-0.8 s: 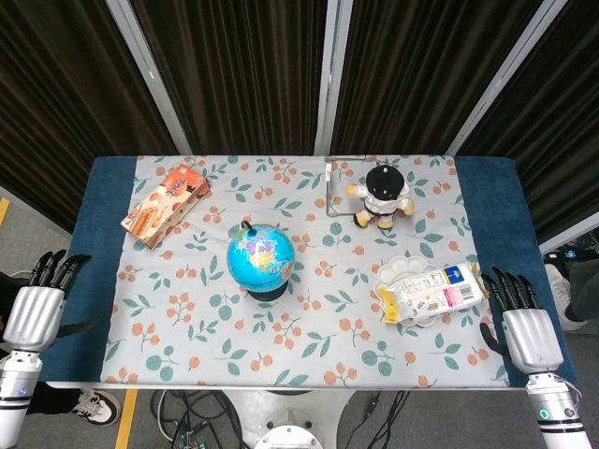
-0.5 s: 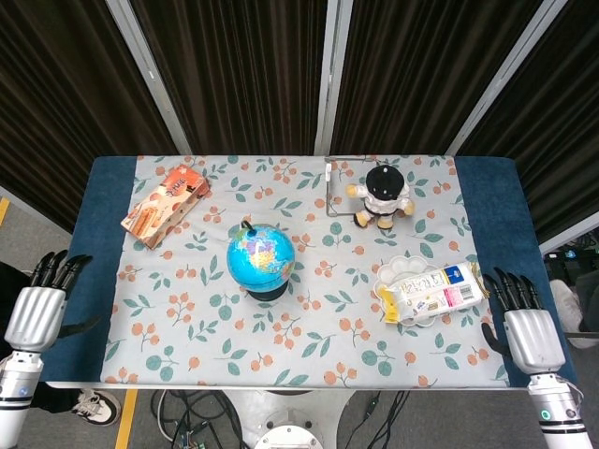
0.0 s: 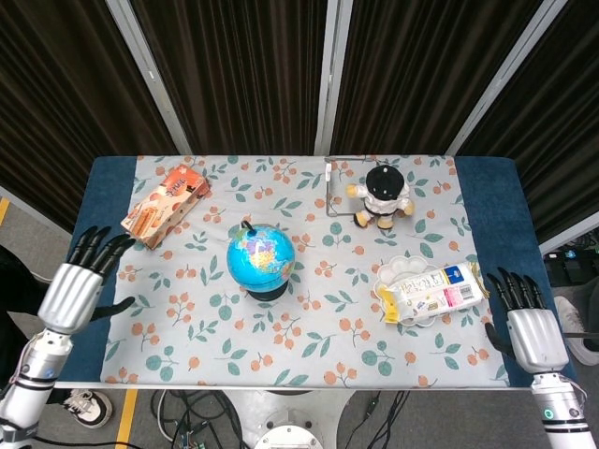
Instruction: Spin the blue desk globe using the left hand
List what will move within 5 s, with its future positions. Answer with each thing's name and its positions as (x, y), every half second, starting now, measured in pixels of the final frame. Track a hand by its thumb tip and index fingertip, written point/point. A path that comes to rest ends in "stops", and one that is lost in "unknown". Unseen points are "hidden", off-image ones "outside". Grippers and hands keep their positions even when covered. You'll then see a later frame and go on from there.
left hand: (135, 298)/(136, 239) (201, 309)/(221, 258) (241, 314)/(272, 268) (237, 311)/(267, 264) (230, 308)/(256, 261) (237, 309)/(265, 262) (249, 313)/(281, 268) (240, 311)/(270, 265) (227, 308)/(254, 259) (241, 310)/(271, 267) (247, 312)/(280, 270)

